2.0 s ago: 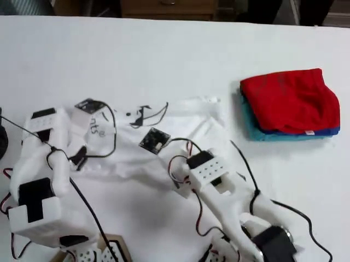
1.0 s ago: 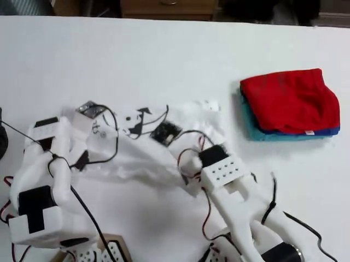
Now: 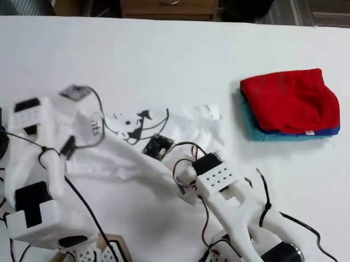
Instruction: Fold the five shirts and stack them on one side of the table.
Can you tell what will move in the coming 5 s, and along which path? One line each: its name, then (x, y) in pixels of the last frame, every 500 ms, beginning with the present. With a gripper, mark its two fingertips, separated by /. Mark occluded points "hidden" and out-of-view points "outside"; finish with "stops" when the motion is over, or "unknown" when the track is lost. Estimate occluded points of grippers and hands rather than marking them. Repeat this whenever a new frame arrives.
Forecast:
white printed shirt: (145, 146) (141, 147) (140, 147) (140, 148) (140, 148) (140, 148) (140, 148) (139, 147) (138, 146) (140, 140) (140, 136)
left gripper: (61, 136)/(67, 136) (56, 151)/(62, 152) (52, 151)/(59, 152) (53, 153)/(59, 155) (54, 153)/(59, 155) (54, 153)/(59, 155) (54, 153)/(59, 155) (51, 150)/(57, 152) (44, 141)/(51, 143) (64, 139)/(72, 141) (75, 148)/(80, 150)
right gripper: (184, 183)/(188, 180) (184, 183)/(188, 180) (182, 182)/(188, 177) (180, 149)/(188, 144) (180, 120)/(188, 116) (171, 128)/(180, 124) (166, 166)/(175, 158) (167, 188)/(174, 180) (173, 179)/(177, 175) (176, 158)/(179, 155) (180, 128)/(183, 126)

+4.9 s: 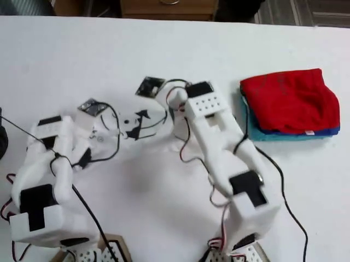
right gripper: (180, 133)/(183, 130) (180, 112)/(184, 110) (181, 112)/(189, 109) (177, 119)/(187, 114) (170, 129)/(179, 123) (167, 106)/(176, 100) (173, 116)/(180, 111) (161, 132)/(168, 127) (155, 128)/(161, 123) (153, 125)/(159, 121) (151, 123)/(156, 119)

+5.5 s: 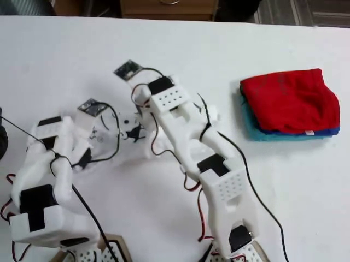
white printed shirt: (140, 136) (140, 136) (140, 136) (141, 137) (142, 137) (142, 137) (142, 137) (141, 138) (141, 139) (140, 139) (134, 140)
left gripper: (75, 148)/(80, 150) (75, 148)/(80, 150) (75, 148)/(80, 150) (75, 148)/(80, 150) (75, 148)/(80, 150) (75, 148)/(80, 150) (75, 148)/(80, 150) (74, 135)/(82, 137) (65, 138)/(81, 138) (60, 146)/(80, 144) (56, 144)/(74, 142)
right gripper: (149, 121)/(154, 117) (160, 118)/(165, 115) (175, 128)/(179, 125) (188, 142)/(192, 139) (189, 142)/(193, 139) (171, 134)/(175, 131) (163, 126)/(167, 123) (186, 120)/(191, 117) (218, 142)/(223, 140) (234, 166)/(239, 164) (239, 173)/(244, 172)

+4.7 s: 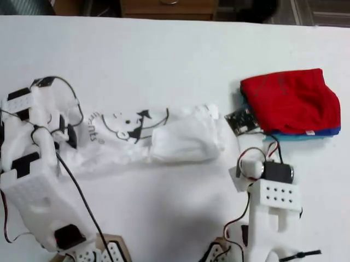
white printed shirt: (140, 139) (129, 140) (118, 142) (108, 143) (132, 138) (144, 135) (154, 133) stops
left gripper: (60, 147)/(80, 145) (54, 142)/(69, 141) (48, 138)/(57, 137) (42, 133)/(46, 133) (114, 121)/(118, 122) (153, 116)/(157, 118) (184, 114)/(188, 116) (184, 108)/(193, 114) (167, 108)/(179, 115) (129, 120)/(139, 123) (118, 120)/(125, 121)
right gripper: (237, 171)/(242, 170) (240, 174)/(245, 173) (244, 177)/(248, 176) (247, 180)/(252, 180) (247, 180)/(252, 180) (247, 180)/(252, 180) (247, 180)/(252, 180) (247, 180)/(252, 180) (247, 180)/(252, 180) (247, 180)/(252, 180) (248, 167)/(253, 167)

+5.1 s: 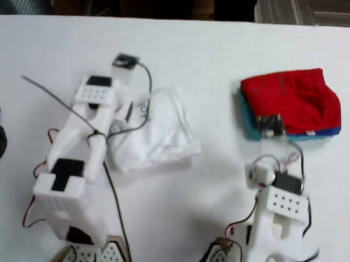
left gripper: (118, 119)/(123, 121) (111, 116)/(116, 117) (113, 124)/(117, 126) (113, 122)/(117, 123) (108, 110)/(113, 111) (104, 127)/(109, 128) (115, 150)/(119, 151) (118, 155)/(122, 157) (118, 147)/(122, 148) (124, 158)/(128, 160) (123, 160)/(127, 162)
right gripper: (249, 164)/(254, 164) (192, 150)/(197, 147) (187, 153)/(191, 150) (190, 144)/(194, 141) (186, 108)/(194, 105) (175, 94)/(189, 90) (167, 100)/(183, 94) (166, 103)/(182, 98) (167, 107)/(182, 102) (167, 106)/(183, 101) (169, 103)/(184, 98)

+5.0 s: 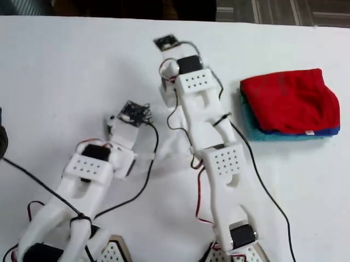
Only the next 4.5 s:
white printed shirt: (151, 134) (152, 135) (151, 136) (150, 137) (150, 137) (154, 132) (208, 121) (262, 111) (274, 97) (288, 94)
left gripper: (123, 160)/(127, 162) (111, 144)/(116, 146) (86, 139)/(90, 139) (86, 139)/(90, 139) (85, 136)/(90, 136) (85, 136)/(89, 137) (86, 139)/(90, 140) (86, 141)/(91, 142) stops
right gripper: (169, 103)/(184, 98) (171, 102)/(187, 98) (168, 127)/(186, 121) (168, 142)/(184, 136) (170, 141)/(177, 139) (177, 130)/(181, 129) (224, 118)/(228, 116) (271, 105)/(275, 103) (302, 93)/(306, 91) (316, 93)/(319, 91)

